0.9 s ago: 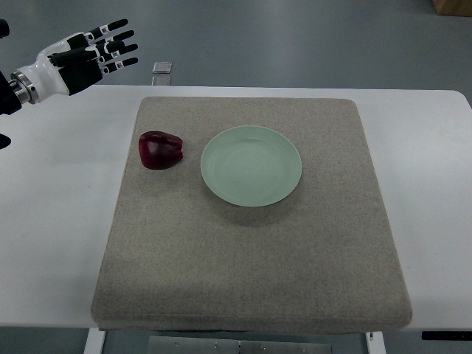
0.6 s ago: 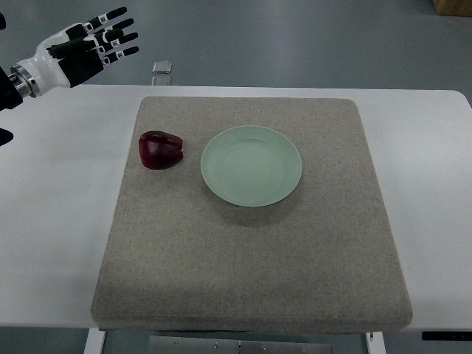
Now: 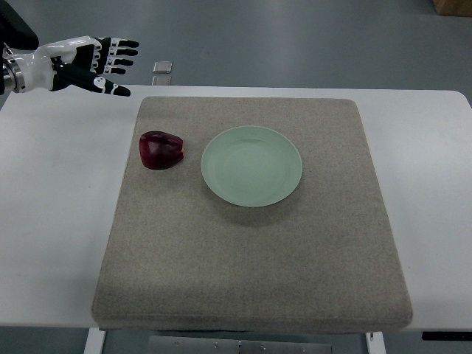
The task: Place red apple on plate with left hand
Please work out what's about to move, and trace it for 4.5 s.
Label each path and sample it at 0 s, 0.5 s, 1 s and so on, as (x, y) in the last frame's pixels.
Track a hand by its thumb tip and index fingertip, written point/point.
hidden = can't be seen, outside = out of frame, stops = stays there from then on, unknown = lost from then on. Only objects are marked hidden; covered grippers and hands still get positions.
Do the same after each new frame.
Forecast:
dark red apple: (160, 150) (160, 150) (162, 150) (159, 153) (170, 125) (229, 143) (234, 147) stops
black and white robot hand: (130, 94)/(139, 44) (128, 149)/(160, 96) (154, 170)/(186, 119) (152, 176)/(182, 136) (164, 149)/(193, 107) (219, 167)/(252, 125) (231, 166)/(264, 115) (223, 114)/(240, 55) (175, 45)/(179, 7) (150, 19)/(146, 4)

